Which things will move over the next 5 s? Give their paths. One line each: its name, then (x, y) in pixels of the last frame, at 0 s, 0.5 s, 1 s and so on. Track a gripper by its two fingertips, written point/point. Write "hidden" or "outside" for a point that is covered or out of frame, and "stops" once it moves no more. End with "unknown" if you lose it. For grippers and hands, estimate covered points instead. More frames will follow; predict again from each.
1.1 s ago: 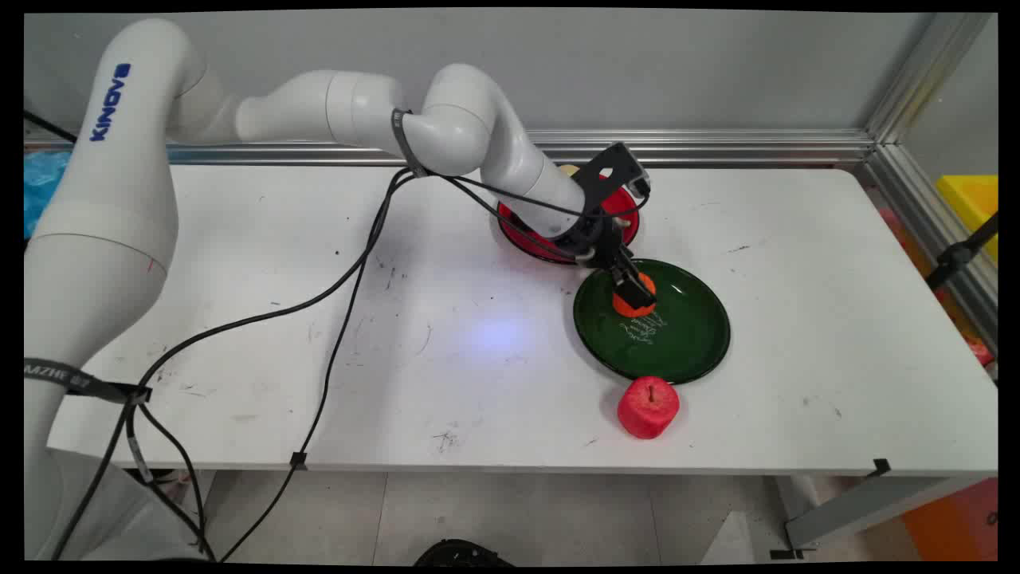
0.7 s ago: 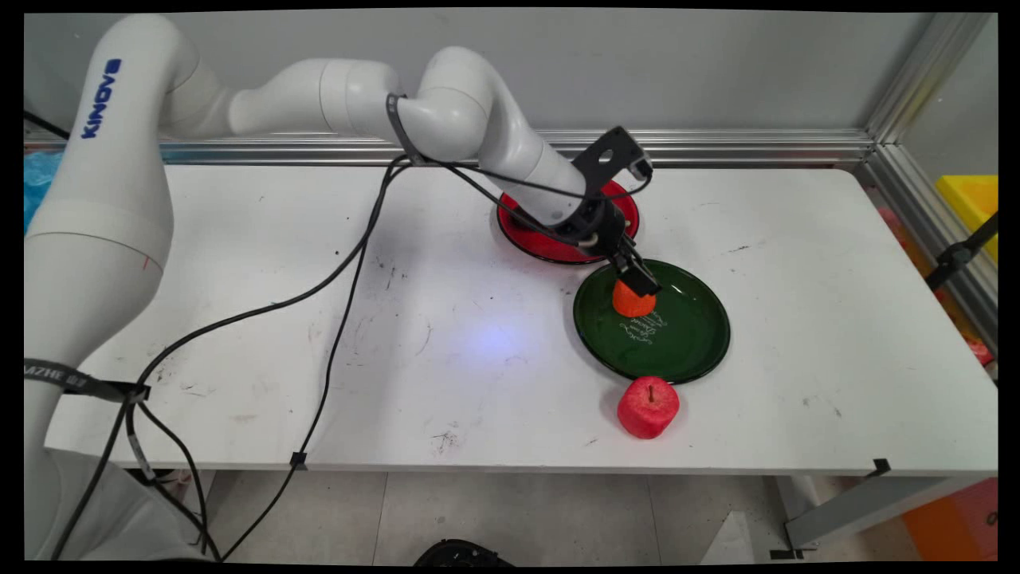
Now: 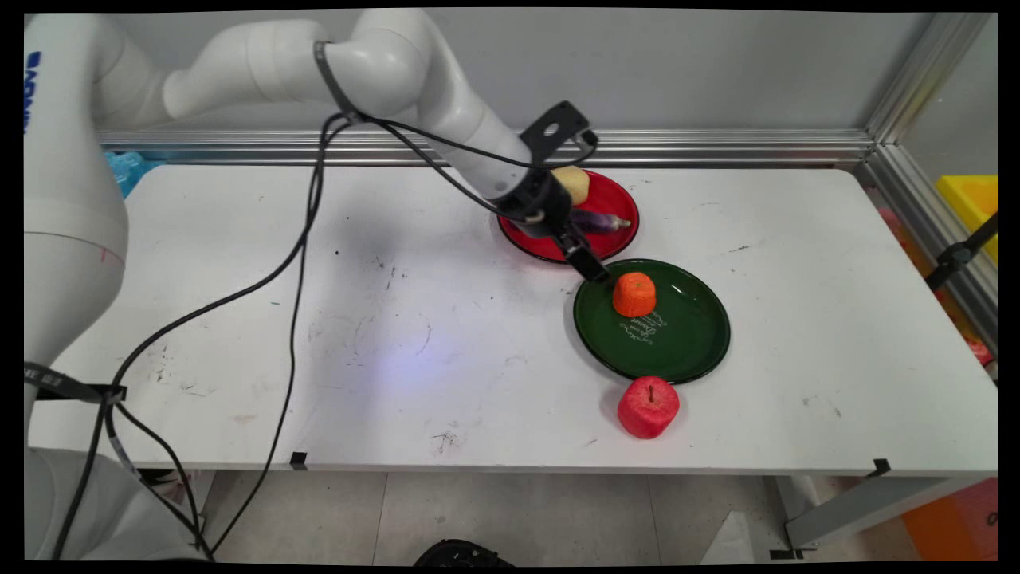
purple eggplant: (569, 222) (569, 222) (569, 222) (569, 222) (569, 222) (569, 222) (569, 222) (569, 224) (569, 226) (572, 221) (594, 209)
robot gripper: (591, 282)/(607, 276) (563, 272)/(580, 264) (551, 255)/(568, 247) (538, 237)/(557, 229) (537, 233)/(559, 223) (545, 236)/(568, 227) (550, 241)/(571, 230) (552, 237)/(569, 226) (555, 233)/(567, 223) (558, 226)/(571, 216) (583, 215)/(596, 207)

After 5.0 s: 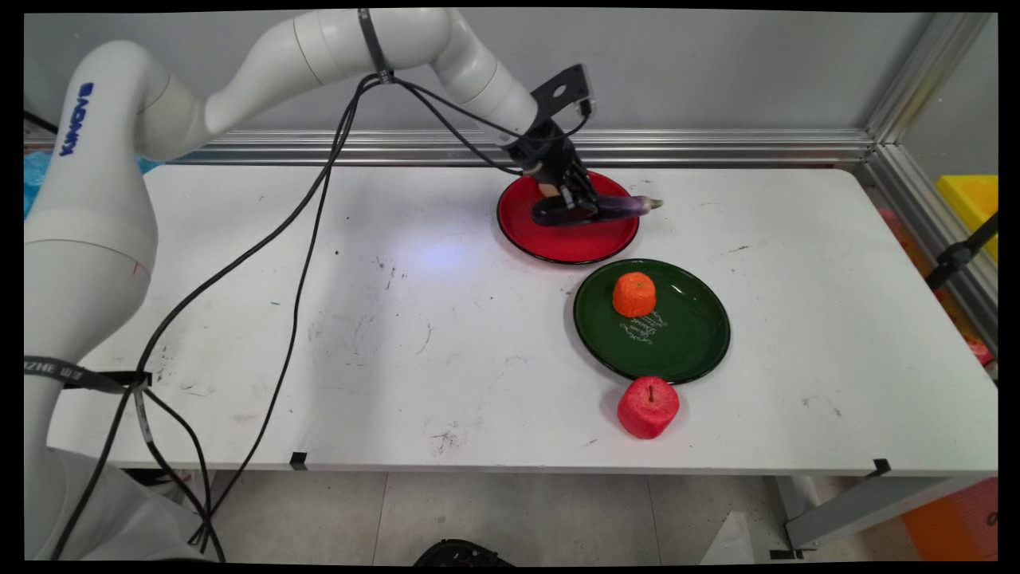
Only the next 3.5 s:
purple eggplant: (594, 209) (624, 226) (653, 244) (660, 277) (665, 299) (667, 314) (673, 323) (676, 328)
robot gripper: (583, 215)/(596, 207) (614, 233)/(627, 225) (645, 250)/(658, 242) (651, 286)/(666, 276) (655, 309)/(670, 298) (657, 324)/(672, 313) (660, 333)/(675, 321) (661, 340)/(681, 327)

